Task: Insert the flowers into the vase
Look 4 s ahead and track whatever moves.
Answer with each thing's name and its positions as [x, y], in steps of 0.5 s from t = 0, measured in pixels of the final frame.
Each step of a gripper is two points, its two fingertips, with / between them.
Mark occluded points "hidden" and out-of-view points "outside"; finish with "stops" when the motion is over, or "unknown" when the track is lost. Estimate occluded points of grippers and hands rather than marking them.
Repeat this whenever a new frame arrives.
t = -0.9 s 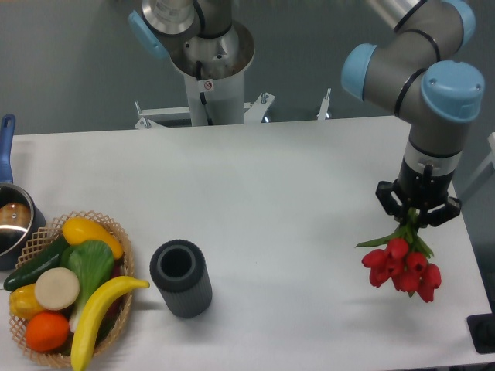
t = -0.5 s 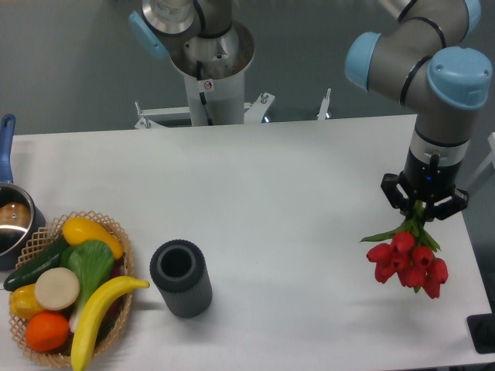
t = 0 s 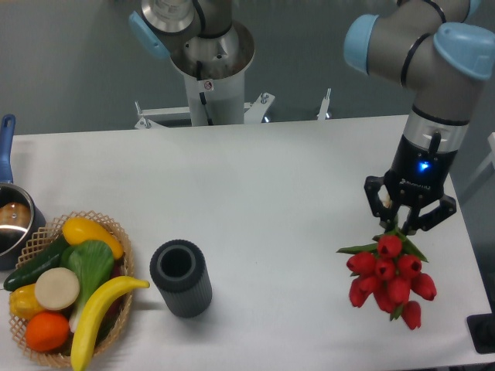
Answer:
red tulip bouquet: [390, 274] [319, 270] [249, 267] [180, 263] [133, 261] [133, 270] [136, 272] [145, 268] [170, 254]
gripper: [390, 242]/[390, 242] [350, 262]/[350, 262] [261, 269]/[261, 269] [196, 247]/[196, 247] [145, 253]/[145, 253] [149, 263]/[149, 263] [152, 264]/[152, 264] [157, 261]/[156, 260] [199, 269]/[179, 239]

